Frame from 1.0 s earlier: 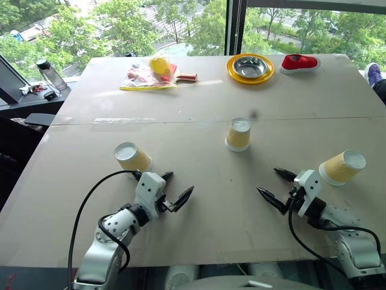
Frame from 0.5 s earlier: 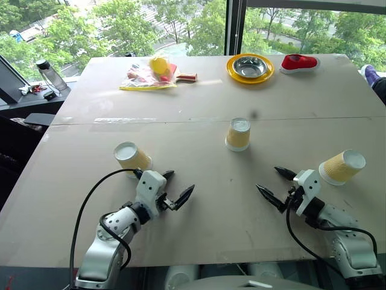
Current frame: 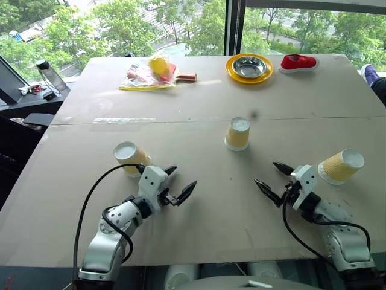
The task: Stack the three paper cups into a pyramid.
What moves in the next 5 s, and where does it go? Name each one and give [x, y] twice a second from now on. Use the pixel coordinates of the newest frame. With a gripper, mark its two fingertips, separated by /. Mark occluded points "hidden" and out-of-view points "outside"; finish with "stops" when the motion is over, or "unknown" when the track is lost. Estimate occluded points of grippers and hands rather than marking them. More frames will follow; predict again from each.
yellow paper cup: [238, 134] [237, 134] [235, 134] [218, 140] [213, 137] stops
yellow paper cup: [341, 167] [341, 167] [340, 166] [335, 164] [335, 164] hidden [335, 164] [335, 164] [309, 152] [258, 134] [243, 133]
yellow paper cup: [133, 159] hidden hidden [126, 163] hidden [126, 163] stops
left gripper: [177, 167]/[197, 181] [178, 149]/[196, 169] [176, 132]/[192, 157] [166, 129]/[183, 153] [175, 128]/[191, 153] [219, 125]/[229, 156] [229, 129]/[235, 161] [227, 129]/[234, 161] [218, 125]/[229, 154] [188, 132]/[204, 155] [180, 132]/[197, 154]
right gripper: [253, 179]/[272, 163] [239, 152]/[257, 139] [225, 126]/[241, 117] [207, 132]/[223, 123] [207, 128]/[227, 112] [289, 121]/[326, 108] [336, 146]/[378, 151] [332, 147]/[364, 153] [306, 140]/[328, 138] [251, 125]/[267, 118] [234, 126]/[249, 116]

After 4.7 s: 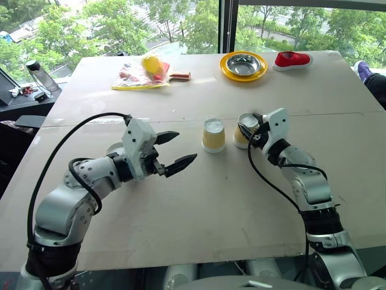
yellow paper cup: [246, 131] [241, 134] [235, 137] [236, 138] [239, 139] [241, 140] [241, 140] [244, 140] [244, 140] [243, 140] [241, 140]
yellow paper cup: [126, 163] [126, 163] [126, 163] [126, 163] [129, 160] [133, 157] [132, 157] [164, 121] [196, 101] [214, 108] [232, 115]
left gripper: [180, 133]/[197, 154] [180, 132]/[198, 153] [180, 131]/[198, 153] [176, 131]/[196, 151] [139, 135]/[169, 142] [108, 146]/[142, 148] [110, 146]/[139, 148] [147, 104]/[170, 112] [184, 80]/[204, 94] [207, 85]/[225, 105] [230, 90]/[245, 115]
right gripper: [238, 123]/[253, 114] [232, 127]/[247, 117] [227, 131]/[241, 120] [227, 137]/[248, 121] [253, 156]/[269, 133] [254, 184]/[263, 152] [252, 185]/[261, 152] [260, 171]/[273, 142] [267, 160]/[284, 134] [269, 157]/[288, 132] [271, 154]/[293, 130]

